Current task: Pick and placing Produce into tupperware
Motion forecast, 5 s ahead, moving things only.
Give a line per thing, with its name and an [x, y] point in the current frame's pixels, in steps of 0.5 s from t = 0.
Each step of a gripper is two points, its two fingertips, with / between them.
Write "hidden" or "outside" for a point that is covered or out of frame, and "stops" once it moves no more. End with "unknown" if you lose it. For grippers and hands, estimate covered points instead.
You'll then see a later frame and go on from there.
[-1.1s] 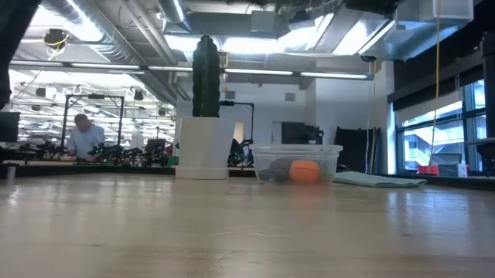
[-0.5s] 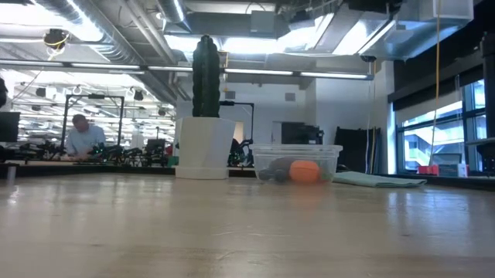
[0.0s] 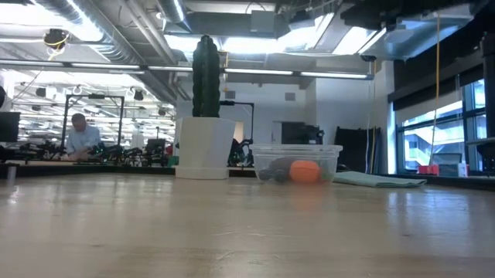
robot's left gripper: outside [110, 33]/[113, 30] [115, 44]/[119, 40] [124, 62]/[127, 59] [131, 78]/[133, 76] [130, 84]/[132, 83] stops
robot's right gripper: [340, 15]/[344, 21] [346, 47]/[352, 51] [362, 61]/[370, 67] [367, 71]/[374, 78] [367, 71]/[374, 77] [366, 76]/[372, 83] [370, 71]/[376, 79] [375, 71]/[382, 79] [377, 75]/[383, 83] stops

